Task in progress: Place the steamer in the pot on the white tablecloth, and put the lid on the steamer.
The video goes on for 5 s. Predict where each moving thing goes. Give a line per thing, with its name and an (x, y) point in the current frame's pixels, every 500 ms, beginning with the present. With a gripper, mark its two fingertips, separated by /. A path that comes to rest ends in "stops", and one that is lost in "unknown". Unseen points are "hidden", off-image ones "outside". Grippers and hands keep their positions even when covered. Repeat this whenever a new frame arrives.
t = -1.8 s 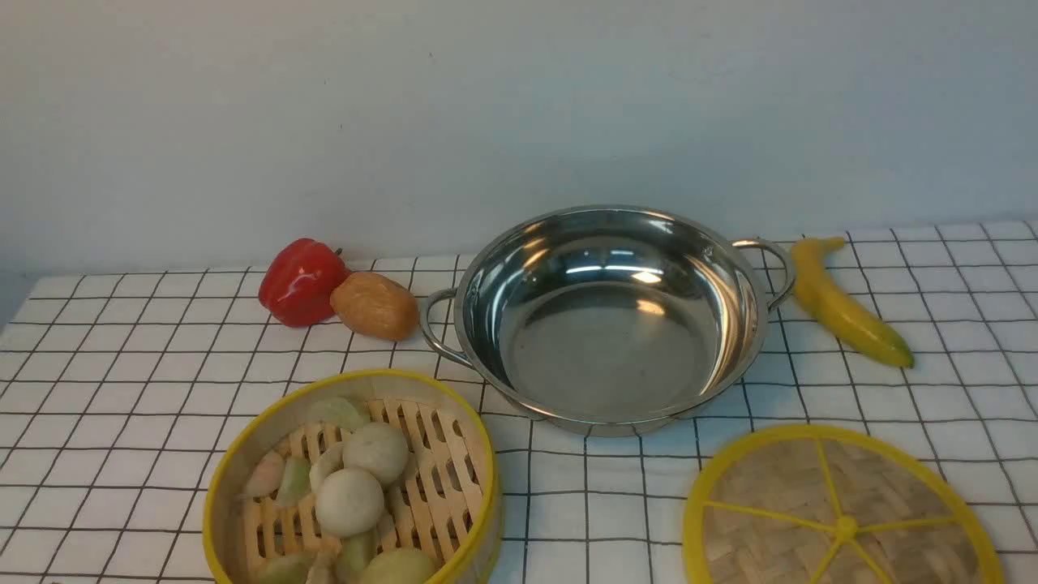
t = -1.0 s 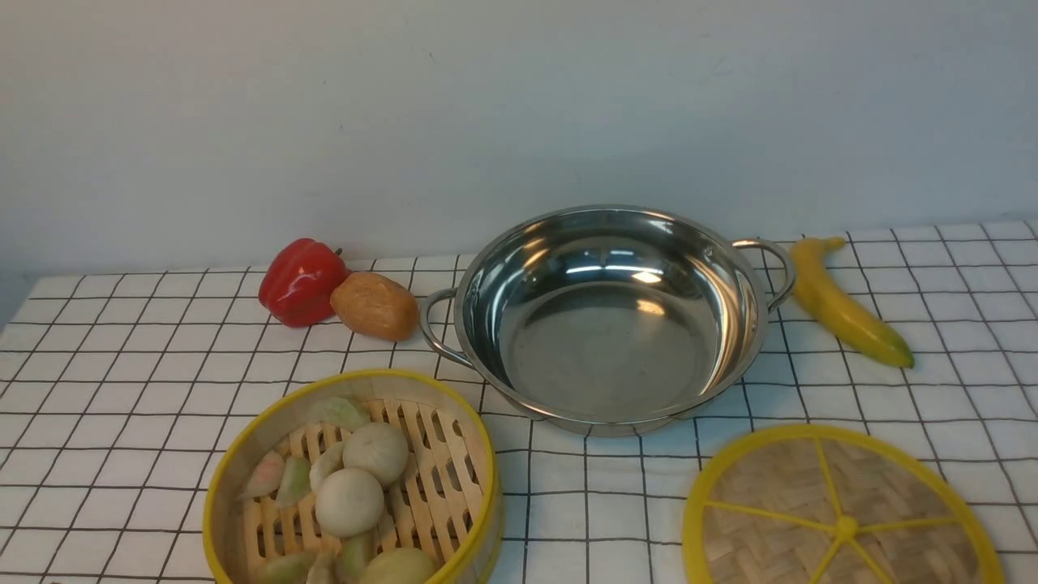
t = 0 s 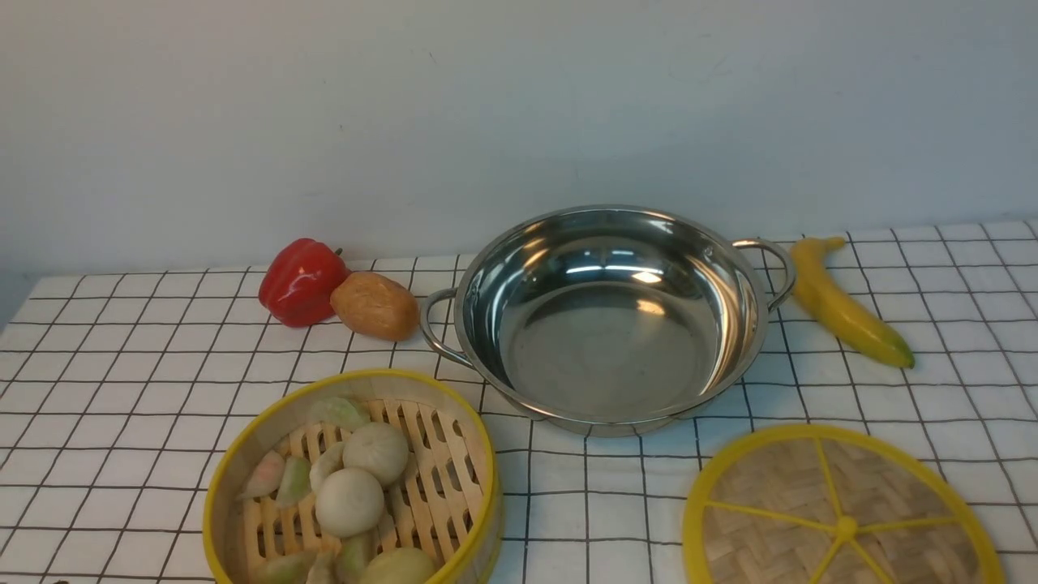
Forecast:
robot's left gripper: outside outside (70, 571)/(94, 554) outside outside (7, 450)/(56, 441) (133, 488)/(170, 479) (180, 467)/(213, 460) (181, 461)/(214, 454) (202, 508)/(234, 500) (212, 518)/(220, 516)

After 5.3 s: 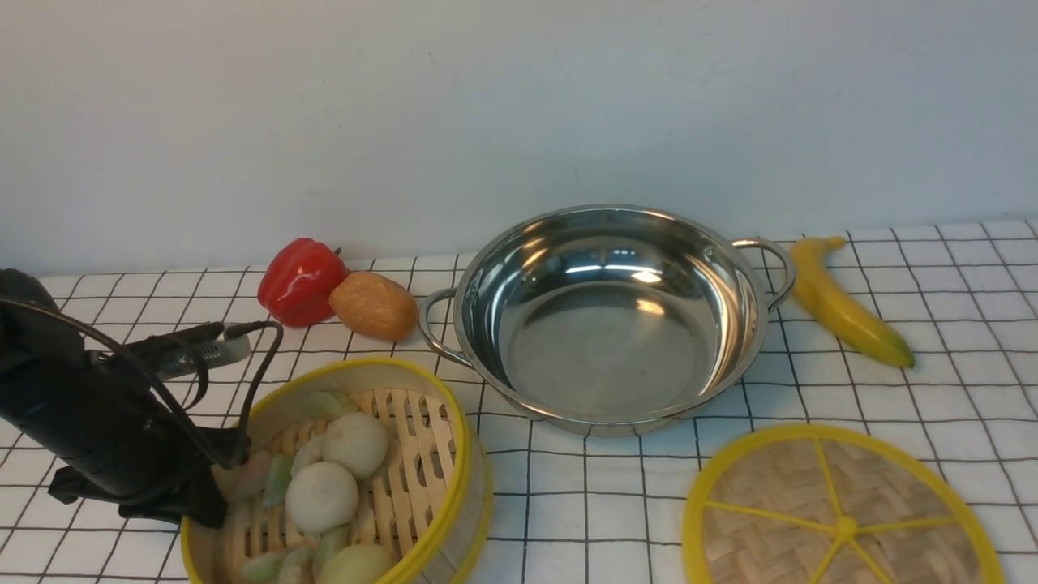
bamboo steamer with dumplings: (336, 487) (251, 448) (389, 320) (556, 273) (607, 286) (608, 302) (610, 318) stops
robot's left gripper: (207, 518)/(213, 517) (110, 438)/(118, 438) (203, 282)/(210, 283) (465, 192)/(471, 193) (490, 266)/(495, 267) (495, 279)/(500, 280) (501, 281)/(512, 283) (492, 275)/(514, 281) (474, 120)/(499, 127) outside outside
robot's right gripper: outside outside outside outside outside outside outside outside outside (910, 396)/(943, 393) (874, 474)/(909, 461)

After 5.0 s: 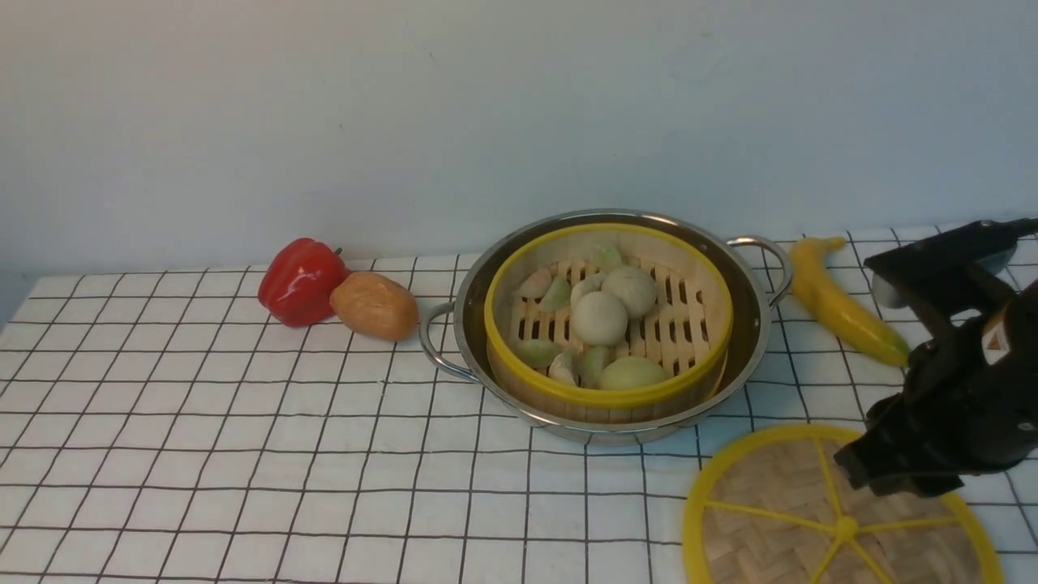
yellow-rimmed woven lid: (842, 534) (842, 534) (842, 534) (864, 549) (815, 427) (677, 290) (605, 263) (617, 259) (637, 268) (636, 306) (634, 309)
robot's left gripper: outside outside (93, 507)/(93, 507) (99, 487)/(99, 488) (93, 487)/(94, 488) (112, 515)/(115, 517) (123, 524)/(128, 527) stops
robot's right gripper: (874, 474)/(909, 461) (856, 510)/(890, 498) (826, 523)/(858, 512) (842, 541)/(862, 533) (853, 385)/(875, 378) (654, 222)/(673, 216) (604, 235)/(622, 229) (618, 231)/(636, 224) (638, 236)/(656, 229) (636, 273)/(652, 264) (629, 278)/(644, 270)

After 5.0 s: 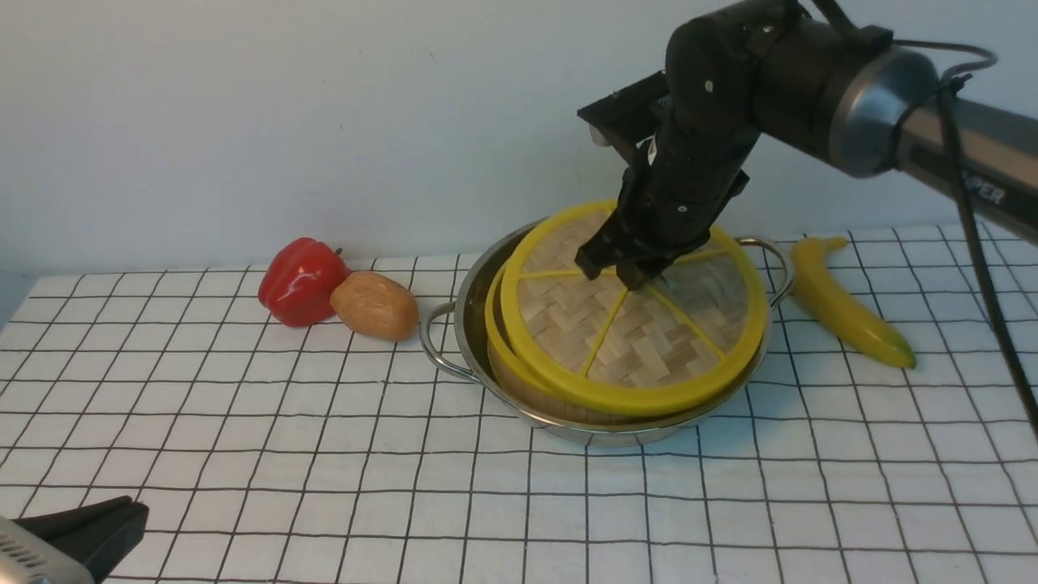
yellow-rimmed woven lid: (634, 308) (627, 314) (621, 310) (616, 305) (613, 303) stops
robot's left gripper: (124, 521)/(128, 523) (124, 520)/(128, 523) (124, 520)/(128, 523) (124, 520)/(128, 523) (124, 520)/(128, 523) (124, 520)/(128, 523) (124, 520)/(129, 523) (124, 520)/(129, 524) (124, 520)/(129, 524) (123, 519)/(130, 523) (114, 449)/(128, 457)
robot's right gripper: (629, 277)/(645, 269) (625, 286)/(640, 277) (621, 282)/(636, 274) (615, 273)/(630, 264) (611, 270)/(625, 260) (604, 265)/(619, 256) (602, 267)/(616, 257) (600, 273)/(614, 264) (598, 257)/(651, 224) (700, 75)/(774, 33) outside

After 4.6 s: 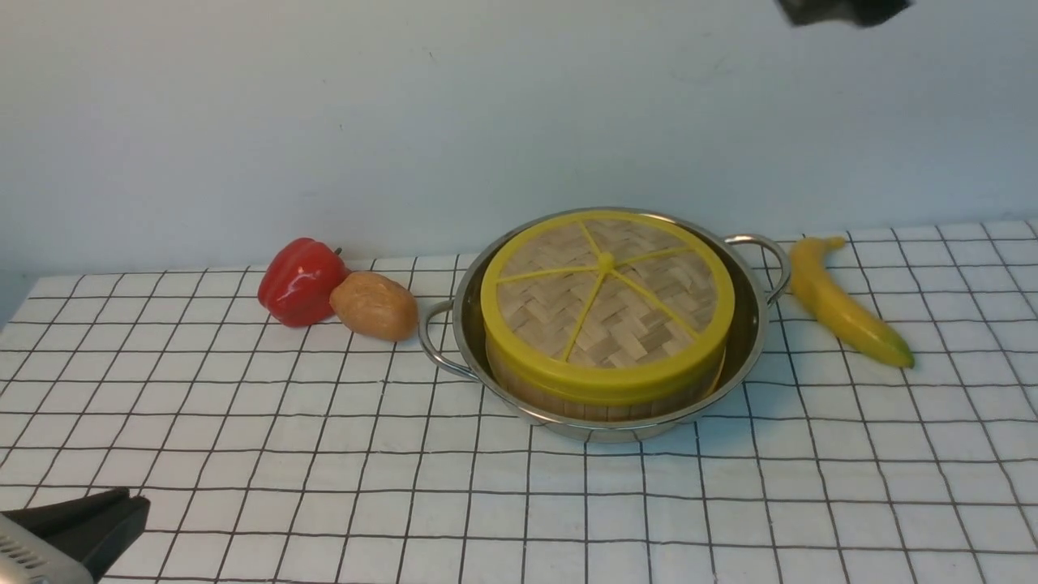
robot's left gripper: (121, 513)/(131, 519) (112, 436)/(128, 445) (119, 435)/(137, 445) (117, 434)/(139, 446) (115, 433)/(141, 448) (113, 432)/(143, 449) (111, 431)/(145, 450) outside outside/(26, 561) stops
robot's right gripper: outside outside (996, 302)/(997, 301) (1004, 294)/(1007, 292) outside outside outside outside outside stops

